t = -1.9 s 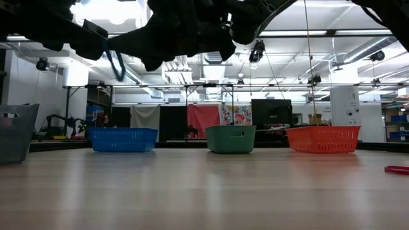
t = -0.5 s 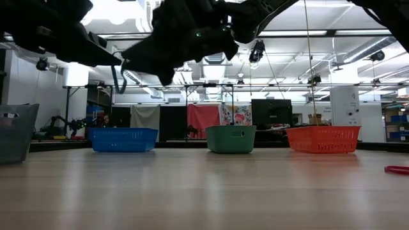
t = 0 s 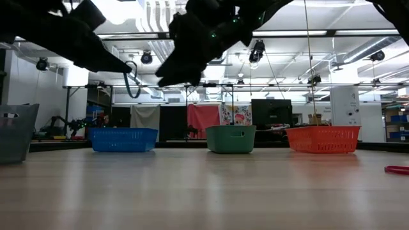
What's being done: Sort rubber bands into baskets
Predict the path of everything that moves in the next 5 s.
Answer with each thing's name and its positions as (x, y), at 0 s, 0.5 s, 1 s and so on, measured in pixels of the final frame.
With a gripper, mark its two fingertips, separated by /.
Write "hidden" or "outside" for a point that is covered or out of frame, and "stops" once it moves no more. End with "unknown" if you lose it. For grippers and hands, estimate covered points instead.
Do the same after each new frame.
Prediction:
blue rubber band: (132, 79) (130, 110) (121, 125) hidden hidden hidden hidden hidden hidden hidden hidden
red rubber band: (399, 170) (399, 170) (399, 170) (399, 170) (399, 170) (399, 170) (399, 170) (399, 170) (397, 170) (379, 169) (271, 133)
robot's left gripper: (129, 69)/(129, 69) (131, 100)/(131, 100) (122, 116)/(122, 116) (120, 118)/(121, 118) (120, 115)/(123, 115) (127, 94)/(128, 92) (130, 85)/(130, 83) (136, 76)/(137, 74) (137, 75)/(137, 73) (137, 79)/(137, 77) (139, 78)/(140, 75)
robot's right gripper: (156, 74)/(158, 83) (172, 89)/(173, 95) (198, 105)/(199, 112) (207, 104)/(208, 111) (224, 76)/(225, 87) (270, 64)/(276, 78) (370, 118)/(384, 122) outside outside (404, 185)/(404, 185) (250, 94)/(250, 94)

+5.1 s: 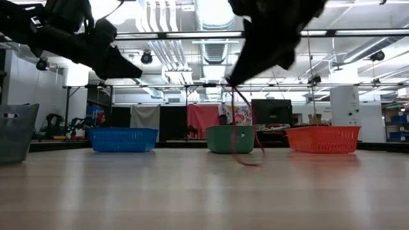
red rubber band: (245, 124) (246, 85) (295, 82) (313, 112) (314, 121) hidden hidden hidden hidden hidden hidden
robot's left gripper: (140, 76)/(141, 73) (141, 71)/(142, 68) (140, 72)/(142, 68) (142, 62)/(142, 55) (141, 36)/(138, 30) (140, 29)/(137, 21) (101, 0)/outside (87, 5)/outside (98, 33)/(91, 28) (99, 54)/(92, 49) (99, 55)/(93, 50)
robot's right gripper: (235, 85)/(235, 85) (231, 57)/(231, 57) (288, 59)/(288, 59) (315, 99)/(315, 99) (311, 105)/(313, 104) (249, 84)/(256, 83) (229, 51)/(231, 52) (257, 41)/(258, 44) (291, 38)/(290, 41) (303, 42)/(302, 44) (316, 25)/(313, 27)

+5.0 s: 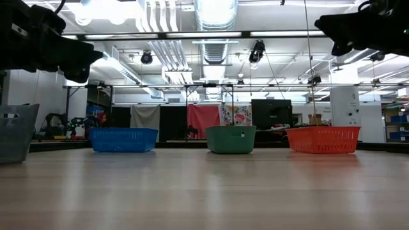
robot's right gripper: (316, 25)/(313, 27) (336, 14)/(332, 16) (327, 30)/(323, 32) (327, 41)/(322, 44) stops

